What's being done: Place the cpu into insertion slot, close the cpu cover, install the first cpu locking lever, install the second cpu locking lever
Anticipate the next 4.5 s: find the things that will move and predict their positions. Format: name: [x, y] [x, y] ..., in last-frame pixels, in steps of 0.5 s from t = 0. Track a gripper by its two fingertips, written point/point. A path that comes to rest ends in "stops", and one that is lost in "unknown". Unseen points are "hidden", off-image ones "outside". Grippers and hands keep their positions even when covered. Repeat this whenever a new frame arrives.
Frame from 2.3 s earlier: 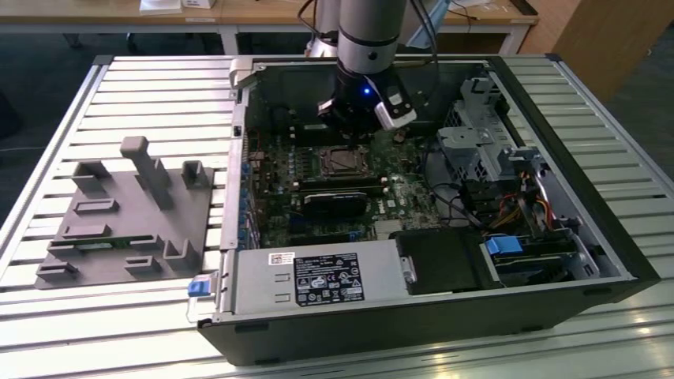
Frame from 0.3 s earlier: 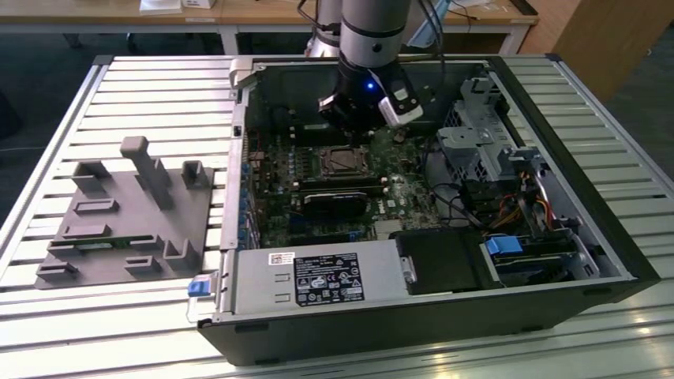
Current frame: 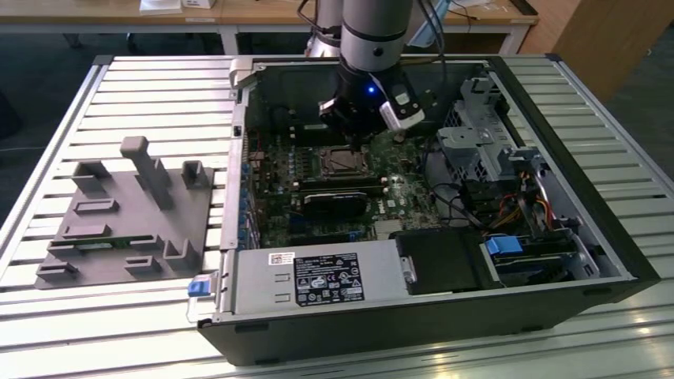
gripper: [355, 154]/[354, 154] [356, 157]/[355, 157] [357, 163]/[356, 163] [357, 163]/[357, 163] [357, 166]/[357, 166] [357, 169]/[357, 169] [355, 170]/[355, 170] [352, 171]/[351, 171] [349, 172]/[348, 172] [346, 172]/[345, 172]

